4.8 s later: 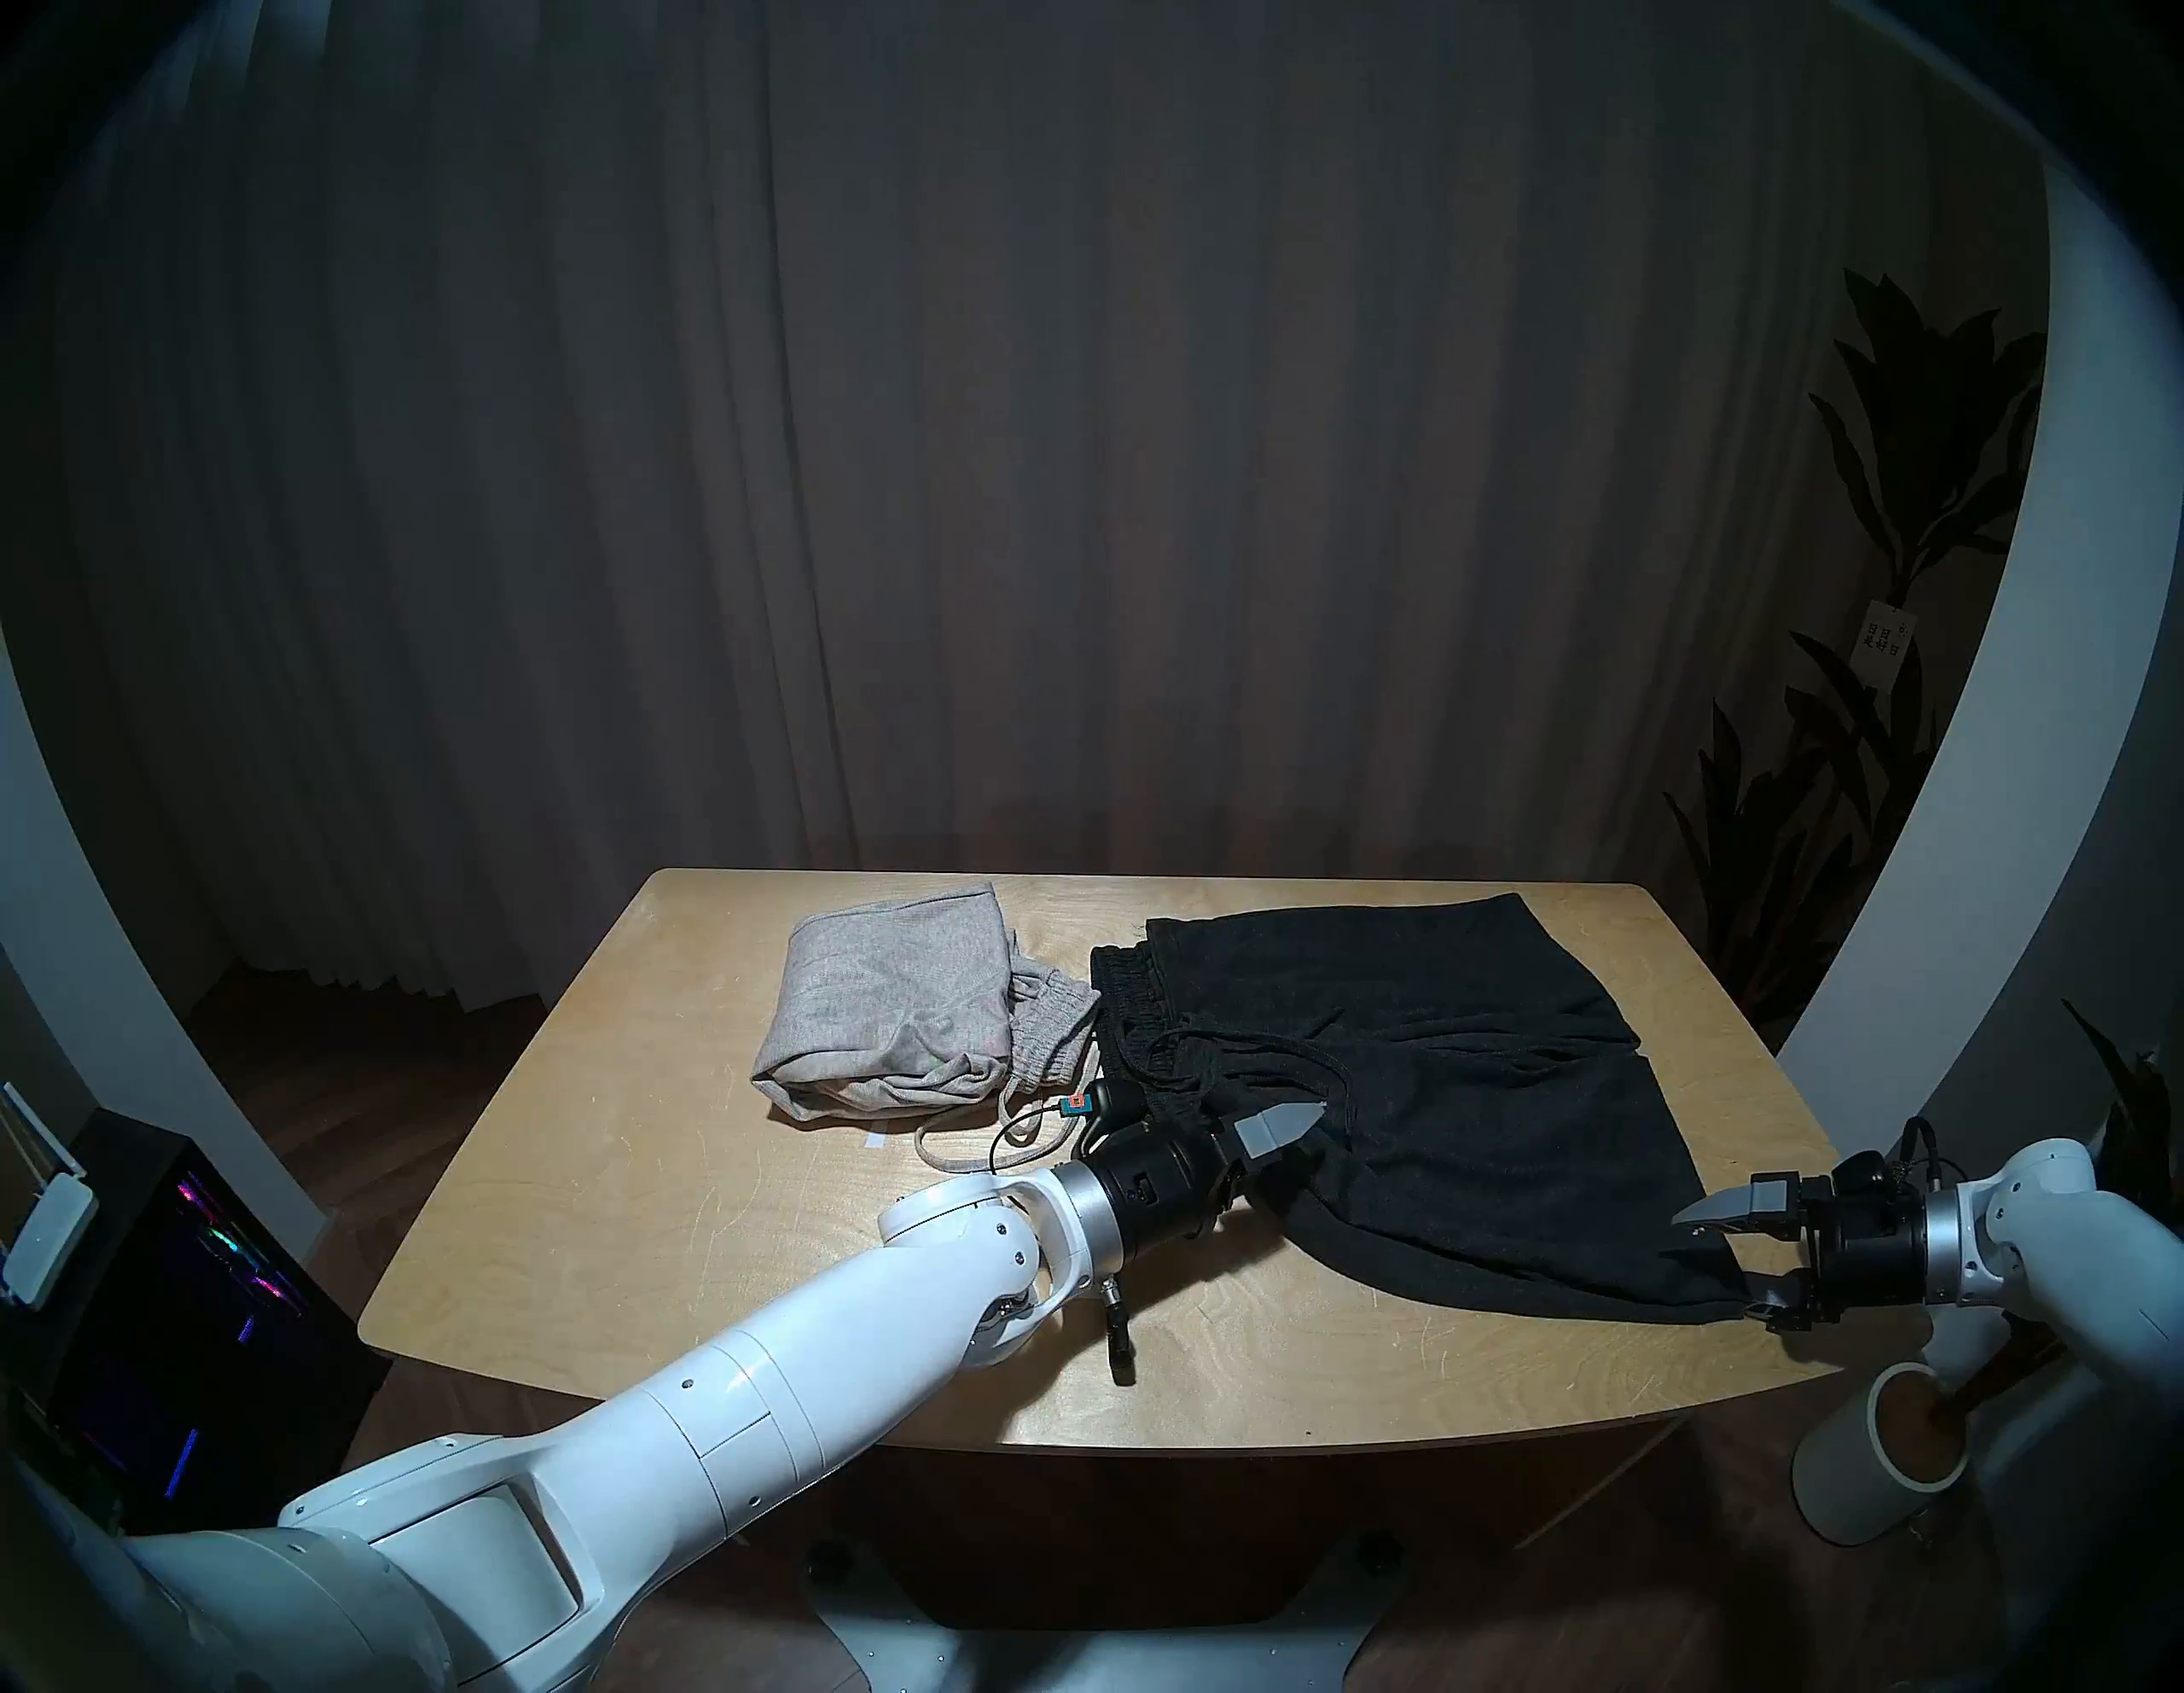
black shorts: (1440, 1096) (1434, 1093) (1425, 1087) (1408, 1064) (1396, 1045) (1392, 1033) (1392, 1024) (1392, 1015) (1394, 1007) stops
robot's left gripper: (1279, 1147)/(1325, 1118) (1296, 1138)/(1306, 1132) (1301, 1134)/(1302, 1133) (1299, 1129)/(1301, 1128) (1292, 1115)/(1293, 1113) (1269, 1081)/(1270, 1078) (1261, 1067)/(1262, 1064) (1246, 1054)/(1246, 1051) (1241, 1036)/(1242, 1033) (1297, 1024)/(1297, 1021) (1275, 978)/(1276, 975)
robot's right gripper: (1690, 1287)/(1672, 1224) (1663, 1284)/(1653, 1260) (1654, 1244)/(1653, 1242) (1688, 1166)/(1688, 1164) (1684, 1102)/(1684, 1100) (1643, 1048)/(1643, 1045) (1619, 1013)/(1619, 1011) (1615, 967)/(1615, 965) (1600, 947)/(1600, 945) (1600, 935)/(1600, 932) (1596, 923)/(1596, 920)

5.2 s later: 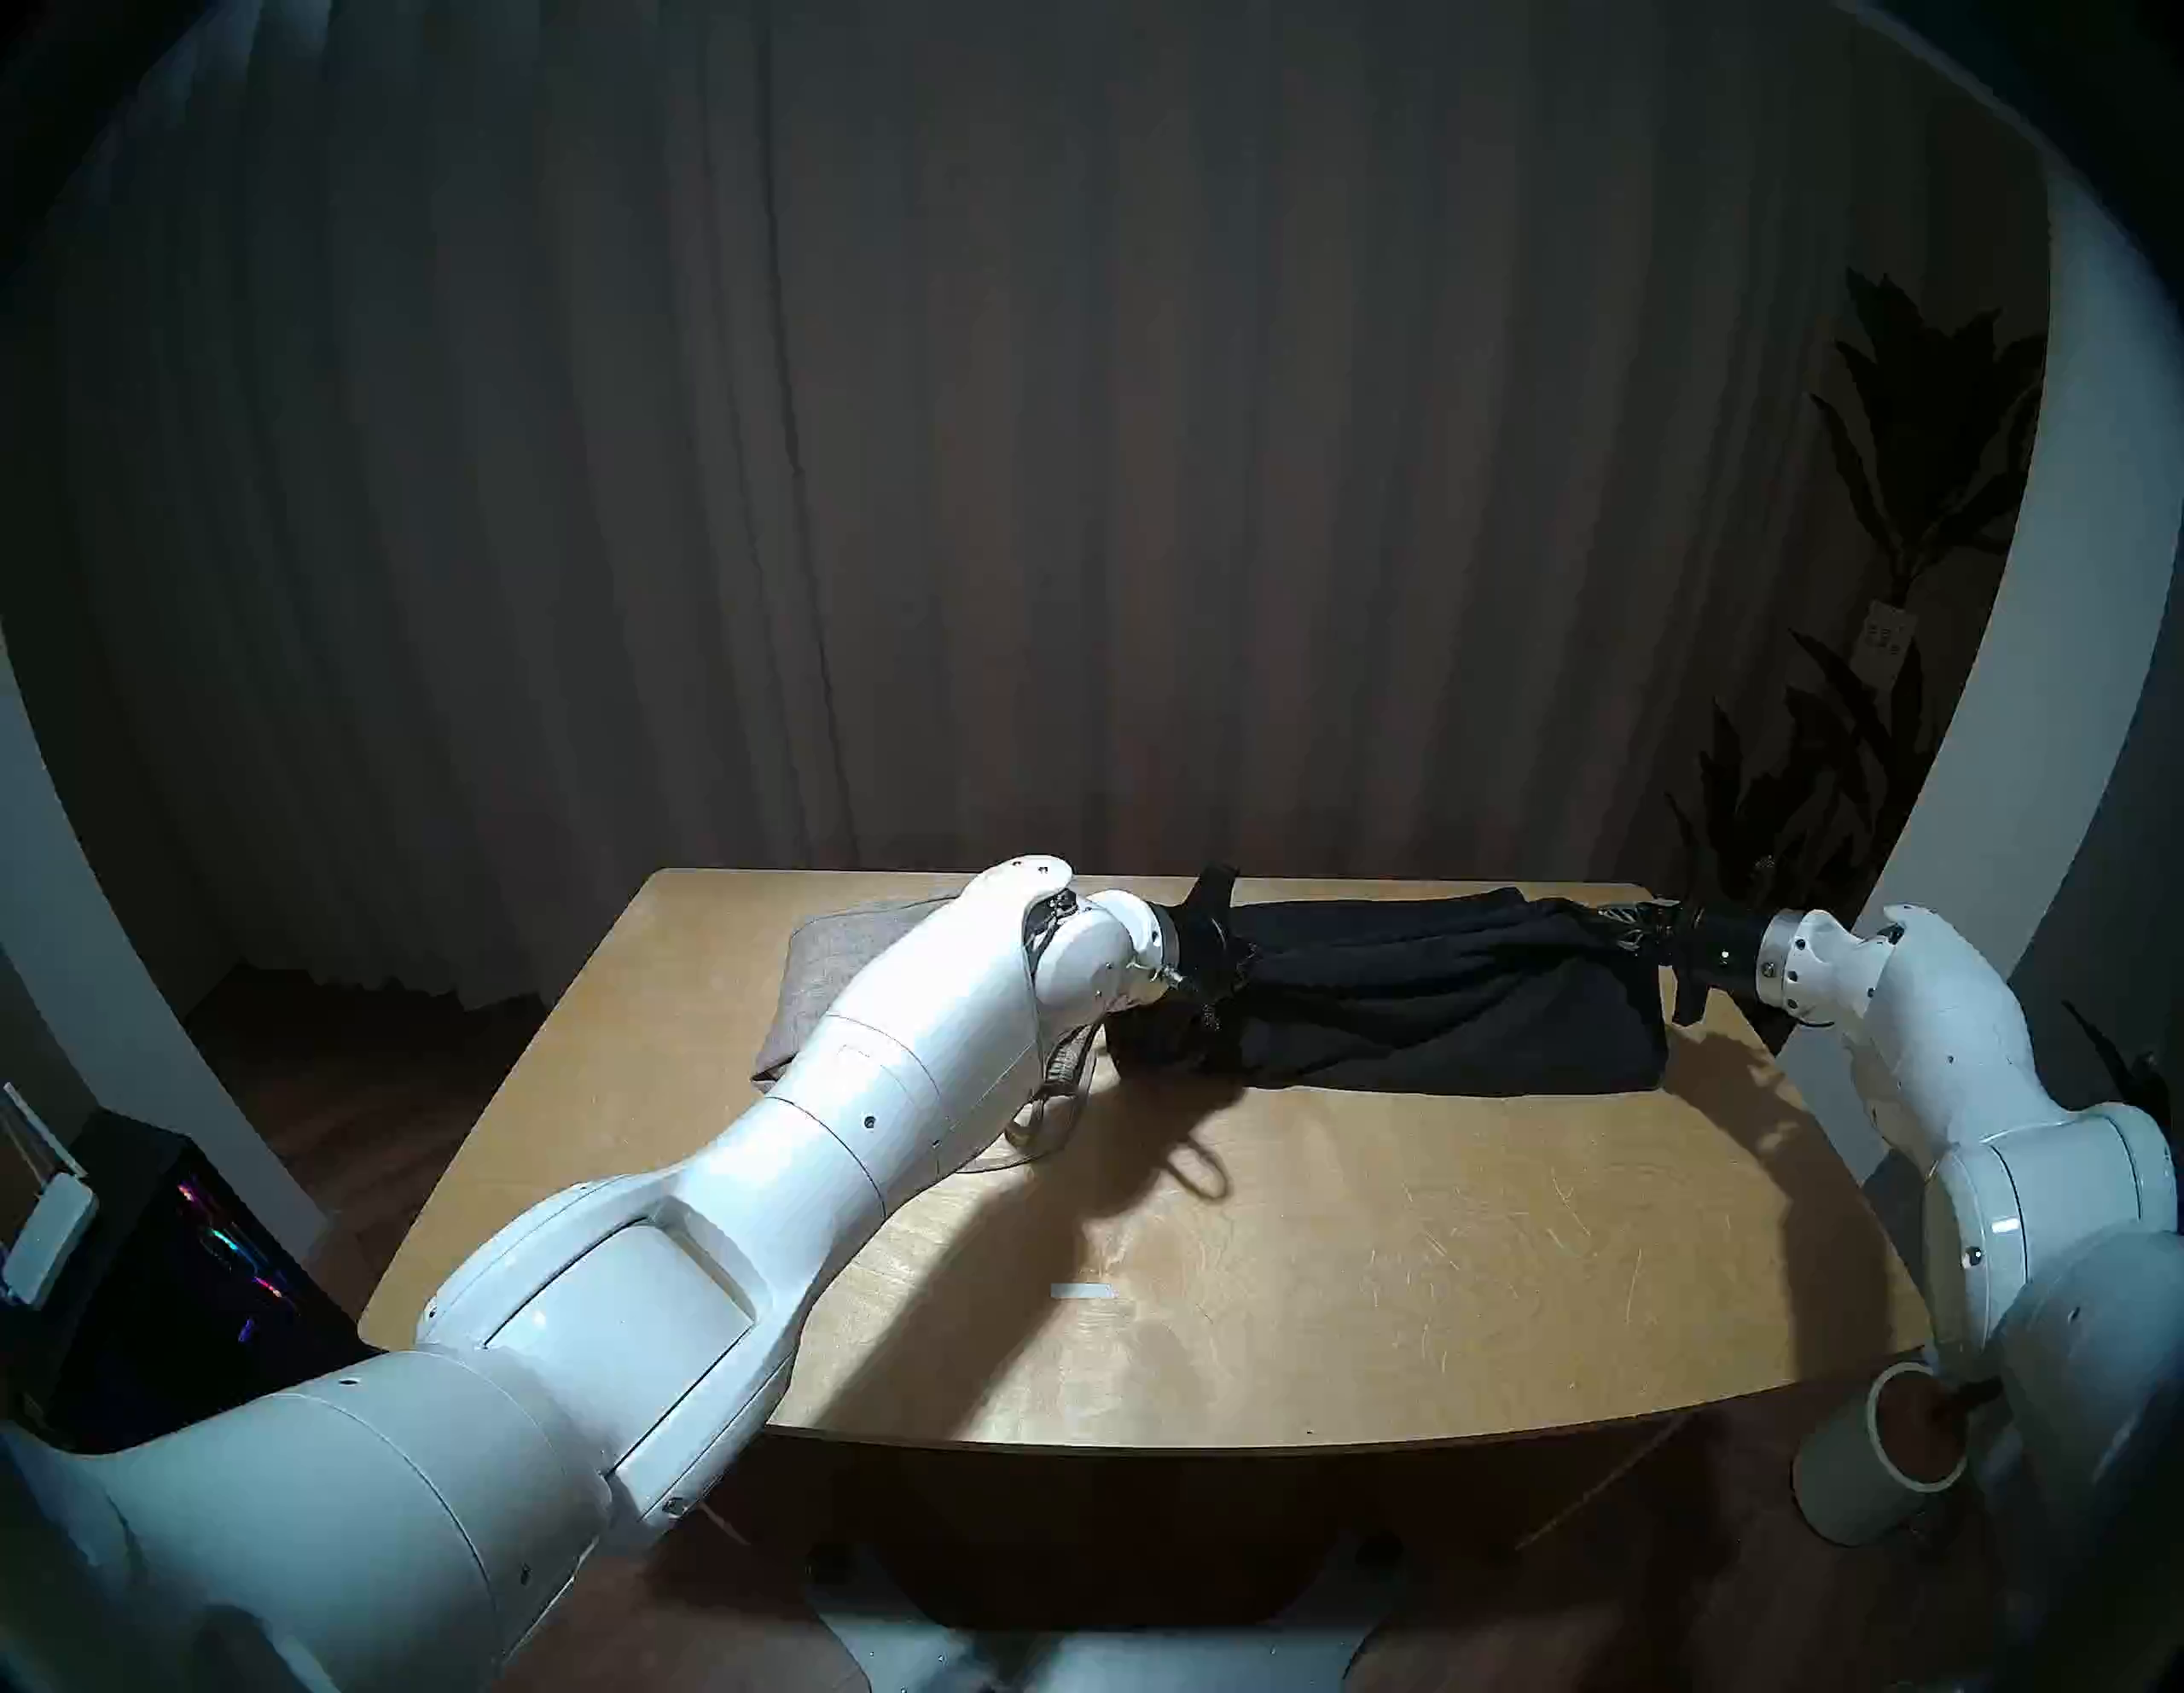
robot's left gripper: (1266, 965)/(1267, 963) (1239, 955)/(1240, 953) (1212, 941)/(1213, 939) (1213, 924)/(1214, 921) (1211, 920)/(1212, 918) (1215, 903)/(1216, 901) (1206, 901)/(1207, 899) (1206, 905)/(1208, 904) (1187, 924)/(1233, 874) (1191, 912)/(1247, 854) (1190, 906)/(1247, 848)
robot's right gripper: (1591, 913)/(1591, 910) (1557, 874)/(1557, 872) (1536, 870)/(1537, 867) (1528, 884)/(1528, 881) (1527, 872)/(1527, 869) (1526, 877)/(1526, 874) (1522, 877)/(1522, 874) (1528, 877)/(1528, 874) (1532, 873)/(1532, 870) (1532, 871)/(1532, 868) (1536, 894)/(1541, 815)

